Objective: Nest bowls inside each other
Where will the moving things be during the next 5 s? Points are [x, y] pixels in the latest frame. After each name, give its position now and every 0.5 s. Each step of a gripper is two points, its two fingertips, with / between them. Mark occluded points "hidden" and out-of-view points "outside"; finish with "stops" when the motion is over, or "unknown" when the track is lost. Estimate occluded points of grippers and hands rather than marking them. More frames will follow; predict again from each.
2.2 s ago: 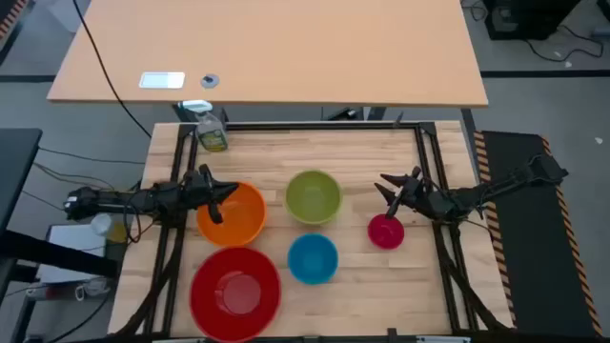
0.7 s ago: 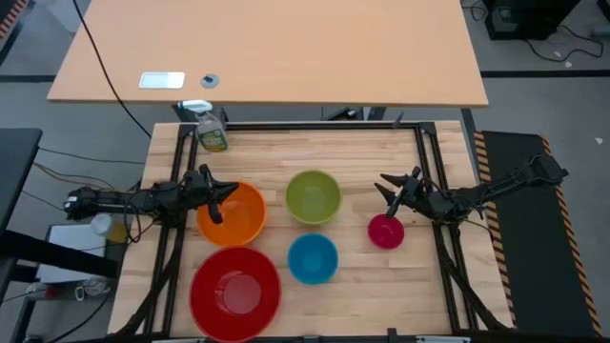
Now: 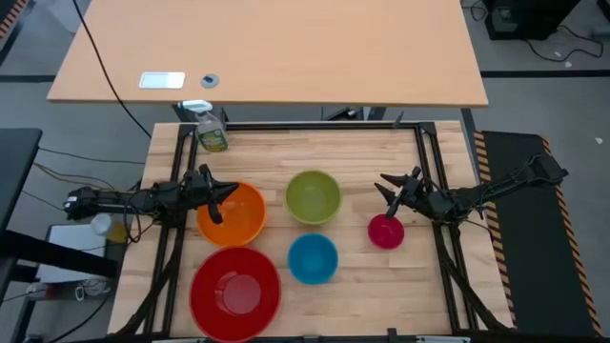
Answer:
robot's left gripper: [238, 185]/[239, 186] [238, 184]/[238, 185] [230, 174]/[230, 175] [227, 171]/[227, 172] [225, 166]/[225, 167] [224, 165]/[223, 165] [224, 162]/[224, 163] [221, 166]/[221, 170] [226, 171]/[225, 175] [235, 177]/[239, 182] [221, 174]/[225, 181]
robot's right gripper: [375, 182]/[380, 175] [375, 182]/[380, 175] [375, 182]/[380, 175] [375, 182]/[380, 175] [375, 182]/[380, 175] [391, 160]/[392, 156] [367, 152]/[371, 147] [331, 152]/[336, 148] [297, 152]/[301, 148] [275, 172]/[278, 166] [253, 192]/[256, 185]

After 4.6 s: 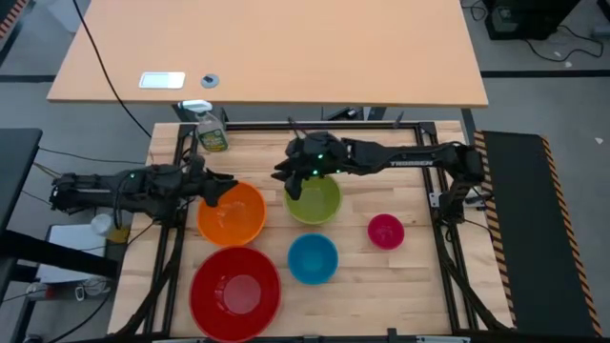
orange bowl: [232, 213] [232, 213] [232, 213] [232, 213] [232, 213] [232, 213] [238, 208] [242, 205] [243, 205] [247, 207] [256, 215]
robot's left gripper: [233, 177]/[237, 182] [221, 176]/[224, 183] [222, 186]/[223, 195] [220, 189]/[222, 197] [219, 181]/[223, 189] [219, 178]/[223, 185] [219, 178]/[223, 185] [219, 178]/[223, 185] [219, 179]/[223, 186] [219, 179]/[223, 186] [224, 173]/[225, 183]
robot's right gripper: [271, 177]/[274, 170] [248, 193]/[251, 187] [241, 202]/[245, 196] [247, 195]/[251, 189] [249, 190]/[256, 175] [258, 193]/[263, 181] [269, 196]/[274, 183] [267, 185]/[273, 173] [264, 185]/[271, 174] [269, 190]/[273, 183] [272, 186]/[272, 186]

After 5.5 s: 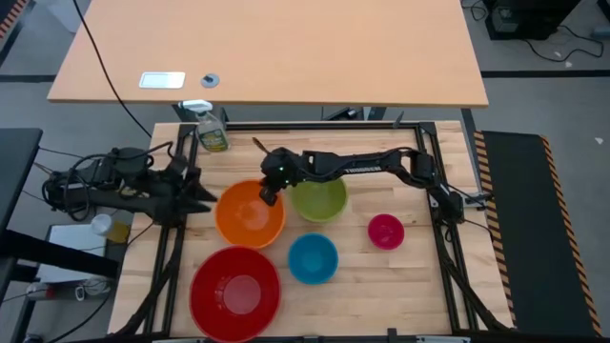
orange bowl: [250, 214] [247, 210] [245, 206] [245, 238] [245, 271] [242, 291] [251, 281] [256, 269] stops
red bowl: [235, 293] [234, 296] [234, 298] [234, 299] [234, 300] [234, 300] [248, 288] [255, 273] [255, 267] stops
robot's left gripper: [217, 201]/[210, 210] [207, 204]/[198, 213] [207, 195]/[198, 206] [205, 158]/[200, 169] [205, 146]/[203, 154] [226, 192]/[223, 200] [227, 189]/[225, 197] [227, 188]/[225, 196] [227, 185]/[226, 193] [227, 184]/[226, 192] [228, 180]/[229, 187]
robot's right gripper: [259, 183]/[260, 183] [260, 177]/[260, 177] [260, 171]/[260, 171] [254, 185]/[254, 185] [251, 225]/[251, 225] [244, 254]/[244, 253] [260, 243]/[261, 241] [261, 224]/[262, 223] [261, 236]/[262, 232] [261, 240]/[265, 223] [292, 212]/[299, 196]

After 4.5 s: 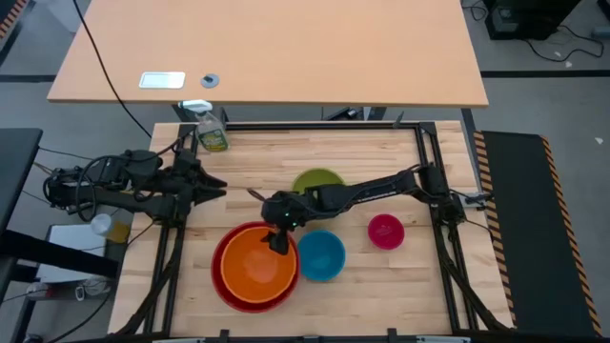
green bowl: [318, 195] [318, 195] [318, 195] [318, 195] [318, 195] [318, 195] [318, 196] [317, 197] [307, 188] [289, 203] [280, 227]
robot's left gripper: [227, 184]/[226, 192] [228, 180]/[229, 187] [243, 187]/[248, 195] [255, 170]/[262, 177] [250, 170]/[258, 178] [250, 171]/[258, 179] [250, 169]/[258, 176] [252, 171]/[259, 178] [245, 164]/[252, 171] [233, 151]/[240, 157] [233, 145]/[240, 151]
robot's right gripper: [261, 240]/[265, 223] [292, 212]/[299, 196] [315, 188]/[320, 176] [320, 183]/[325, 173] [325, 175]/[331, 167] [332, 175]/[338, 168] [334, 189]/[339, 184] [332, 186]/[332, 186] [318, 172]/[319, 172] [295, 177]/[295, 177] [284, 202]/[284, 202]

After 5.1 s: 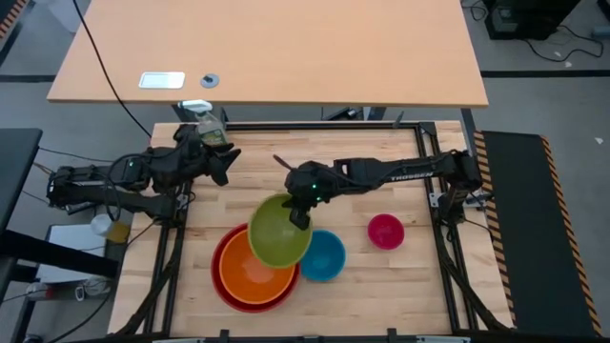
green bowl: [279, 232] [260, 240] [257, 259] [257, 262] [258, 261] [260, 260] [260, 259] [260, 259] [260, 259] [261, 267] [262, 272]
robot's left gripper: [233, 145]/[240, 150] [235, 149]/[240, 155] [229, 151]/[232, 158] [230, 154]/[232, 161] [230, 160]/[233, 168] [228, 169]/[232, 176] [228, 192]/[233, 200] [233, 194]/[239, 202] [240, 204]/[245, 214] [248, 215]/[253, 226] [254, 212]/[258, 223]
robot's right gripper: [283, 206]/[283, 205] [267, 214]/[267, 213] [263, 232]/[263, 231] [266, 246]/[269, 237] [272, 233]/[279, 216] [290, 224]/[295, 206] [294, 200]/[299, 183] [296, 200]/[302, 185] [305, 199]/[310, 185] [306, 191]/[310, 177] [305, 190]/[309, 177]

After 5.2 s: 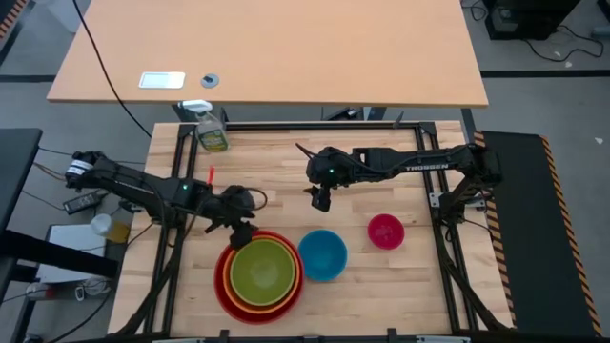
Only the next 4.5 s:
blue bowl: [322, 255] [322, 255] [322, 255] [322, 255] [322, 255] [323, 254] [326, 250] [324, 244] [305, 239] [281, 258]
robot's left gripper: [255, 217]/[258, 229] [256, 221]/[258, 233] [261, 214]/[265, 225] [266, 183]/[271, 194] [261, 168]/[267, 179] [259, 169]/[266, 180] [259, 169]/[266, 180] [261, 164]/[266, 174] [249, 151]/[254, 161] [244, 169]/[246, 179]
robot's right gripper: [305, 190]/[308, 177] [304, 193]/[308, 179] [305, 209]/[306, 195] [314, 241]/[313, 227] [317, 241]/[315, 226] [329, 241]/[327, 228] [330, 238]/[329, 228] [323, 224]/[323, 224] [307, 212]/[307, 212] [285, 226]/[285, 226]

